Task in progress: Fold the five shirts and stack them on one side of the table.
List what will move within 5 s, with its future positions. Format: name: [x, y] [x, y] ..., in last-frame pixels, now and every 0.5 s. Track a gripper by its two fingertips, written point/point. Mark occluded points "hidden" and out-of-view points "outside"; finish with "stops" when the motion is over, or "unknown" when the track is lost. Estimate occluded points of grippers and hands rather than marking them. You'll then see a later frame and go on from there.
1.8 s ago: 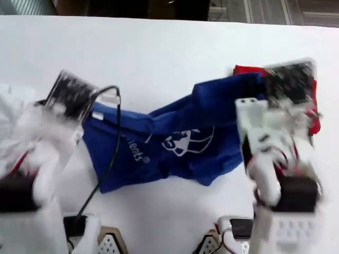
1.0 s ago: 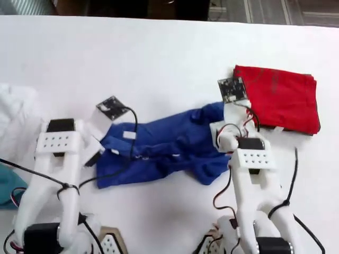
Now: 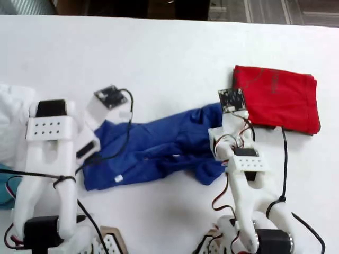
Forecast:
left gripper: [82, 144]/[97, 160] [86, 155]/[95, 172] [89, 159]/[94, 168] [73, 158]/[77, 163] [67, 160]/[76, 175] [71, 160]/[81, 176] [77, 158]/[87, 173] [83, 158]/[91, 170] [85, 163]/[90, 169] [83, 161]/[89, 168] [75, 151]/[85, 165]

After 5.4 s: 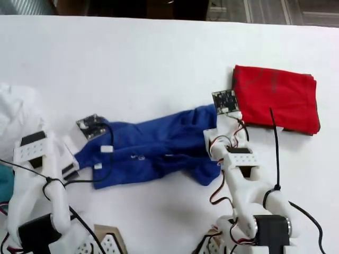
blue printed T-shirt: [160, 148] [160, 148] [161, 148] [162, 148] [162, 146] [164, 136] [165, 126] [157, 123] [149, 120] [144, 121] [154, 134]
left gripper: [70, 159]/[78, 173] [70, 156]/[76, 164] [77, 154]/[81, 159] [81, 153]/[86, 161] [80, 152]/[84, 157] [69, 140]/[73, 145] [57, 127]/[61, 132] [37, 112]/[42, 117] [16, 98]/[22, 102] [0, 87]/[6, 91] [0, 109]/[1, 113]
right gripper: [219, 151]/[226, 150] [219, 151]/[226, 150] [219, 151]/[226, 150] [219, 151]/[226, 150] [219, 142]/[226, 141] [220, 100]/[227, 99] [221, 57]/[228, 56] [234, 50]/[243, 51] [247, 44]/[259, 45] [262, 49]/[276, 51] [266, 92]/[282, 96]

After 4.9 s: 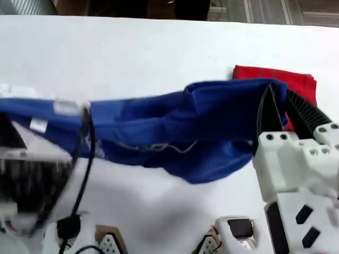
blue printed T-shirt: [159, 127] [132, 161] [143, 138] [143, 136] [144, 135] [144, 134] stops
left gripper: [0, 106]/[0, 110] [0, 122]/[5, 127] [1, 94]/[10, 99] [27, 95]/[34, 100] [52, 97]/[58, 101] [70, 102]/[74, 106] [74, 111]/[79, 116] [76, 117]/[81, 122] [78, 122]/[82, 126] stops
right gripper: [270, 85]/[286, 89] [249, 119]/[264, 123] [231, 81]/[243, 83] [221, 87]/[231, 88] [211, 92]/[219, 92] [205, 99]/[211, 97] [204, 106]/[210, 105] [203, 113]/[212, 111] [204, 111]/[218, 108] [205, 104]/[223, 100] [198, 103]/[216, 99]

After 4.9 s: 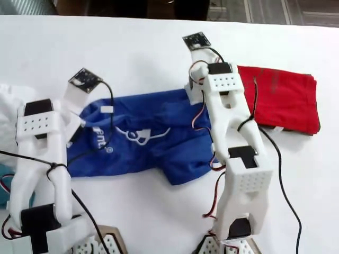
right gripper: [198, 103]/[216, 99] [198, 103]/[213, 99] [198, 102]/[215, 98] [198, 104]/[214, 100] [201, 103]/[213, 101] [200, 104]/[210, 101] [199, 104]/[209, 101] [199, 102]/[215, 98] [197, 101]/[215, 97] [199, 103]/[212, 100] [202, 105]/[208, 104]

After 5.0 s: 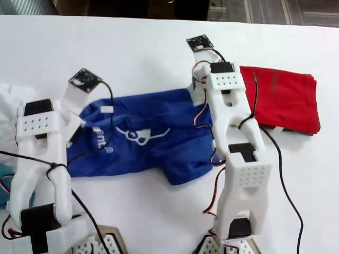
blue printed T-shirt: [147, 134] [149, 129] [151, 124] [147, 133] [141, 145] [138, 152] [138, 152] [138, 152] [138, 152] [138, 152] [141, 150]
left gripper: [78, 122]/[82, 126] [70, 111]/[74, 116] [62, 101]/[66, 106] [60, 113]/[65, 117] [61, 130]/[66, 134] [61, 141]/[66, 144] stops
right gripper: [202, 105]/[208, 104] [208, 79]/[215, 77] [214, 52]/[221, 51] [198, 75]/[207, 72] [177, 110]/[188, 105] [161, 130]/[175, 124] [159, 131]/[174, 124] [159, 133]/[173, 126] [157, 136]/[168, 130] [160, 131]/[166, 128] [165, 117]/[172, 114]

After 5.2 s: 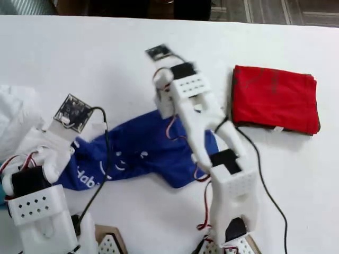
blue printed T-shirt: [142, 149] [148, 135] [162, 123] [193, 148] [193, 173] [187, 160] [169, 126] [160, 115] [161, 128] [162, 138] [164, 141]
left gripper: [60, 140]/[65, 144] [57, 114]/[63, 119] [38, 113]/[45, 121] [33, 113]/[42, 122] [14, 132]/[25, 143] [23, 118]/[33, 128] [42, 83]/[48, 90] [63, 72]/[69, 77] [80, 92]/[85, 97] [89, 116]/[93, 121] [90, 135]/[95, 140]
right gripper: [169, 113]/[176, 111] [212, 54]/[219, 53] [255, 62]/[266, 62] [326, 107]/[338, 106] [335, 148]/[338, 149] [315, 96]/[321, 96] [265, 21]/[274, 20] [229, 9]/[237, 9] [220, 46]/[227, 45] [219, 82]/[226, 81] [225, 104]/[232, 104]

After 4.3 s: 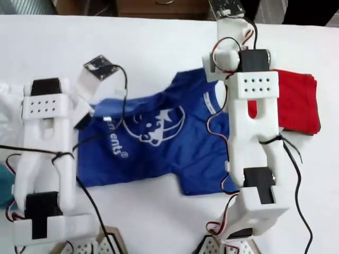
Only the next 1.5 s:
blue printed T-shirt: [162, 137] [163, 140] [164, 142] [166, 144]
left gripper: [88, 108]/[93, 113] [89, 127]/[94, 132] [91, 146]/[96, 151] [92, 165]/[97, 170]
right gripper: [217, 72]/[224, 72] [223, 95]/[230, 95] [229, 118]/[236, 117] [235, 140]/[242, 140]

